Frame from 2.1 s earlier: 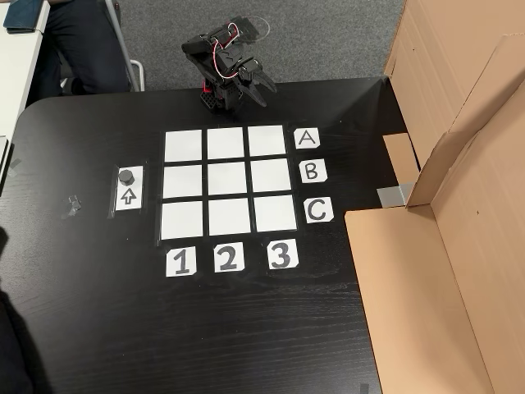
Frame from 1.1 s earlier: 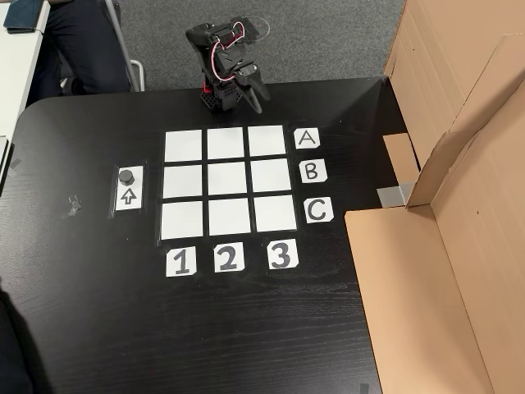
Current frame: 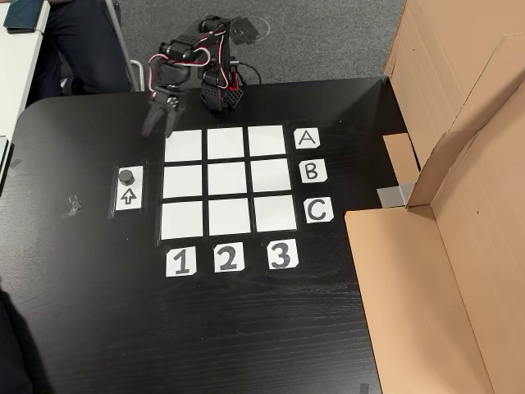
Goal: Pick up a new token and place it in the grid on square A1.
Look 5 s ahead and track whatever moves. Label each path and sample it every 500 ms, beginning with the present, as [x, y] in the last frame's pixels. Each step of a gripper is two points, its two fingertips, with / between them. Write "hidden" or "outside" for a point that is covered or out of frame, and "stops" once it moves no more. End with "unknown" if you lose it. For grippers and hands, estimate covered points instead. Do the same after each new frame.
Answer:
black robot gripper: [144, 136]/[167, 136] [133, 151]/[158, 142] [121, 160]/[148, 146] [111, 165]/[137, 150] [107, 174]/[132, 158] [111, 181]/[136, 164] [111, 183]/[136, 166] [110, 184]/[135, 167] [111, 186]/[135, 170] [116, 190]/[138, 172] [116, 189]/[137, 172]

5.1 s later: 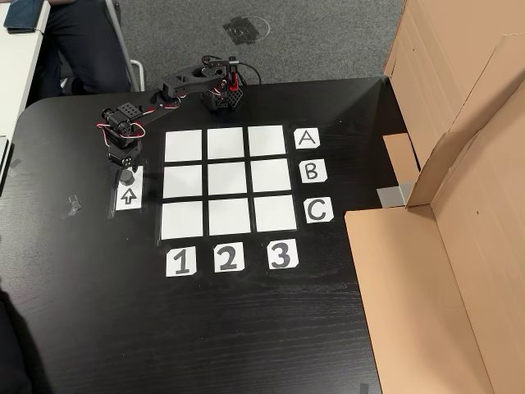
dark grey cylindrical token: [126, 176] [126, 176] [126, 176] [126, 176] [126, 176] [127, 176] [126, 174] [126, 172] [143, 165] [173, 156] [185, 130]
black robot gripper: [116, 189]/[136, 172] [115, 188]/[135, 171] [114, 187]/[135, 171] [114, 187]/[135, 171] [117, 186]/[135, 171] [120, 183]/[135, 171] [120, 181]/[134, 169] [119, 179]/[133, 167] [138, 173]/[149, 161] [170, 163]/[177, 152] [182, 136]/[188, 126]

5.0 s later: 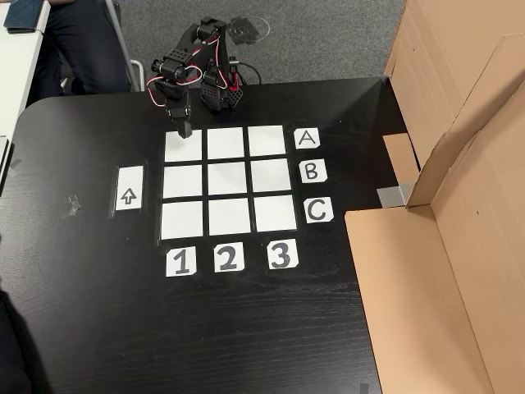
dark grey cylindrical token: [185, 130] [178, 129] [177, 132] [176, 138] [180, 141] stops
black robot gripper: [182, 136]/[188, 126] [175, 136]/[182, 126] [174, 138]/[180, 128] [175, 145]/[179, 134] [178, 148]/[183, 137] [182, 150]/[186, 139] [183, 153]/[185, 139] [182, 154]/[184, 138] [183, 150]/[185, 133] [184, 142]/[186, 126] [195, 141]/[198, 134]

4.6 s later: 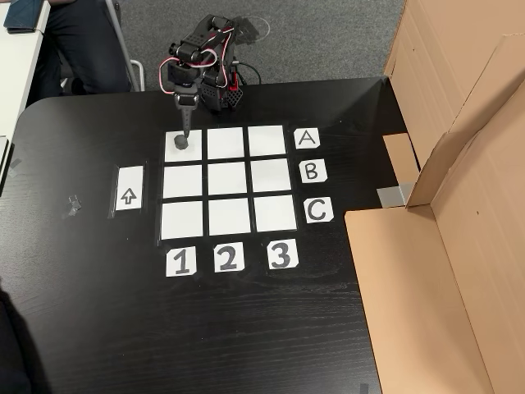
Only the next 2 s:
black robot gripper: [186, 138]/[189, 125] [197, 142]/[200, 136] [207, 145]/[210, 145] [213, 147]/[217, 150] [217, 149]/[221, 154]

